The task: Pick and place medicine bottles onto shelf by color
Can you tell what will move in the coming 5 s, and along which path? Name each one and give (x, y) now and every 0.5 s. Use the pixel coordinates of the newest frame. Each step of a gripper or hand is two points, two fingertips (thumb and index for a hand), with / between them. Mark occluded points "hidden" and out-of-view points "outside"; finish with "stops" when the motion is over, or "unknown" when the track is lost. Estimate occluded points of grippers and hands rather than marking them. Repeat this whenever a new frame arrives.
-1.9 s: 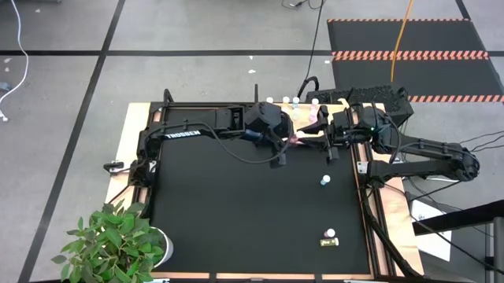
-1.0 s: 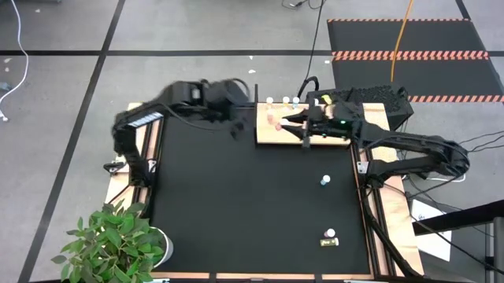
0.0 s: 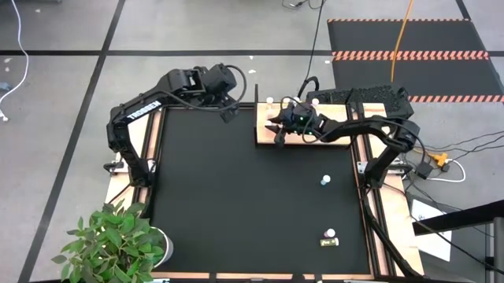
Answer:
left gripper: (239, 105)/(236, 116) (240, 105)/(236, 116) (242, 105)/(239, 117) (256, 110)/(254, 125) (292, 122)/(298, 139) (316, 157)/(316, 175) (316, 183)/(316, 198) (319, 202)/(316, 215) (321, 220)/(317, 233) (321, 229)/(317, 242) (320, 229)/(316, 246)
right gripper: (267, 119)/(265, 127) (267, 120)/(264, 128) (270, 117)/(266, 127) (287, 107)/(282, 121) (310, 133)/(309, 147) (324, 167)/(330, 181) (328, 195)/(333, 208) (335, 203)/(340, 221) (341, 211)/(347, 235) (344, 216)/(350, 242) (344, 218)/(349, 242)

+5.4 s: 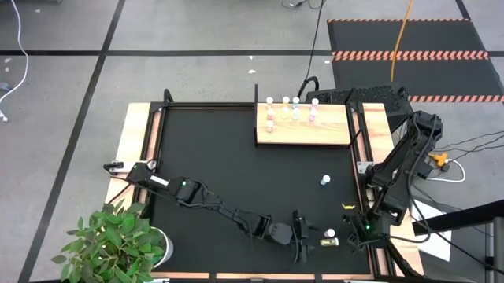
yellow medicine bottle: (329, 242) (332, 248) (332, 248) (332, 248) (332, 248) (332, 248) (334, 247) (328, 237) (322, 227) (327, 195) (336, 158)
left gripper: (319, 229)/(315, 248) (321, 235)/(318, 254) (323, 233)/(320, 250) (317, 234)/(316, 251) (317, 234)/(315, 252) (317, 235)/(315, 252) (317, 235)/(315, 252) (316, 220)/(313, 239) (315, 206)/(312, 225) (318, 178)/(317, 197) (323, 149)/(324, 167)
right gripper: (343, 219)/(348, 242) (345, 220)/(349, 244) (344, 221)/(349, 245) (334, 232)/(341, 245) (330, 240)/(338, 251) (326, 243)/(335, 252) (328, 246)/(338, 248) (323, 237)/(332, 240) (318, 227)/(327, 232) (325, 193)/(329, 201) (335, 154)/(334, 165)

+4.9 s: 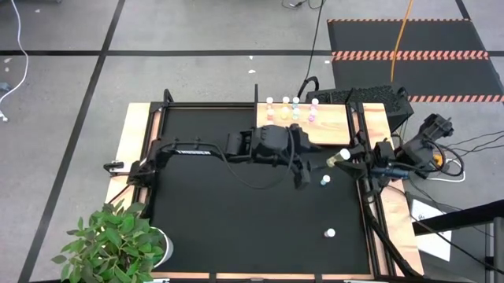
yellow medicine bottle: (338, 158) (330, 160) (325, 161) (323, 161) (324, 149) (326, 145) (327, 149) (328, 154) (326, 152) (325, 150) (295, 130)
left gripper: (323, 149)/(324, 167) (325, 151)/(324, 169) (323, 155)/(323, 170) (320, 159)/(320, 171) (321, 145)/(321, 156) (322, 140)/(321, 151) (322, 145)/(321, 156) (323, 149)/(321, 161) (322, 147)/(320, 159) (321, 145)/(319, 157) (277, 116)/(274, 131)
right gripper: (336, 153)/(335, 164) (331, 155)/(329, 167) (327, 156)/(325, 168) (324, 156)/(322, 168) (332, 137)/(330, 156) (337, 136)/(337, 157) (334, 140)/(335, 158) (331, 143)/(333, 159) (330, 143)/(331, 157) (328, 144)/(328, 155) (295, 125)/(294, 135)

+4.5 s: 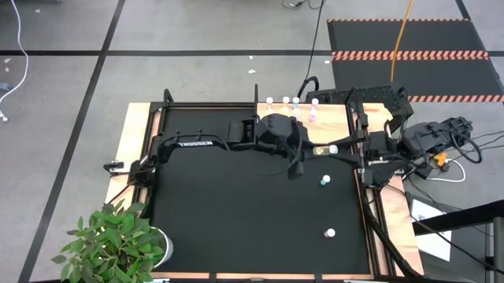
yellow medicine bottle: (325, 150) (295, 130) (287, 124) (287, 124) (287, 124) (289, 124) hidden hidden hidden hidden hidden
left gripper: (321, 145)/(319, 157) (277, 116)/(274, 131) (260, 96)/(257, 109) (257, 88)/(253, 100) (254, 81)/(251, 94) (254, 78)/(251, 90) (255, 77)/(252, 89) (255, 76)/(253, 88) (254, 74)/(252, 87) (253, 70)/(250, 83) (251, 65)/(248, 80)
right gripper: (328, 144)/(328, 155) (295, 125)/(294, 135) (284, 120)/(282, 129) (283, 120)/(281, 128) (283, 120)/(281, 127) (285, 117)/(282, 125) (287, 114)/(284, 125) (290, 115)/(288, 127) (291, 115)/(291, 129) stops

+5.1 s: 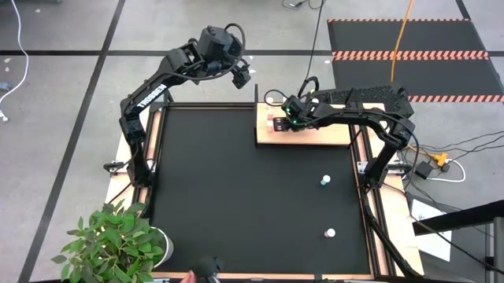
yellow medicine bottle: hidden hidden hidden (301, 109) (318, 112) (323, 111) (321, 112) (319, 110) (318, 109) (317, 110) (313, 119)
left gripper: (250, 64)/(248, 79) (252, 64)/(249, 79) (263, 68)/(260, 84) (291, 88)/(295, 105) (310, 95)/(316, 119) (318, 103)/(324, 126) (318, 111)/(324, 123) (318, 112)/(323, 122) (317, 112)/(323, 121) (316, 113)/(321, 122) (310, 121)/(315, 130)
right gripper: (291, 119)/(293, 128) (294, 119)/(296, 128) (300, 111)/(301, 120) (304, 106)/(302, 115) (321, 109)/(315, 119) (327, 109)/(320, 119) (325, 109)/(319, 119) (323, 108)/(317, 118) (321, 106)/(316, 118) (318, 101)/(319, 117) (310, 103)/(317, 122)
human hand: (194, 281)/(191, 272) (196, 281)/(193, 272) (206, 281)/(203, 274) outside outside outside outside outside outside outside outside

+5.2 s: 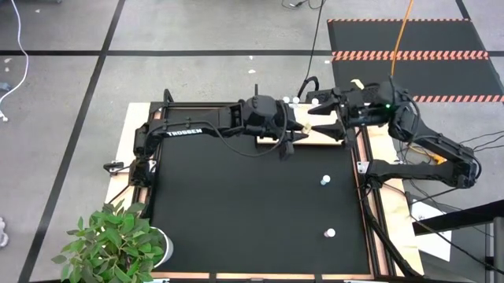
yellow medicine bottle: (309, 126) (308, 125) (307, 125) (307, 125) (308, 122) (302, 122) (291, 126) (297, 127) (288, 124) stops
left gripper: (306, 127)/(309, 136) (305, 125)/(308, 135) (304, 125)/(308, 134) (304, 125)/(307, 135) (296, 123)/(300, 135) (278, 119)/(280, 133) (255, 115)/(254, 128) (247, 115)/(244, 128) (250, 123)/(247, 136) stops
right gripper: (307, 112)/(311, 128) (308, 112)/(310, 126) (307, 114)/(308, 126) (306, 117)/(307, 126) (306, 114)/(306, 124) (301, 114)/(299, 123) (290, 119)/(287, 127) (297, 119)/(293, 127) (286, 116)/(282, 124) stops

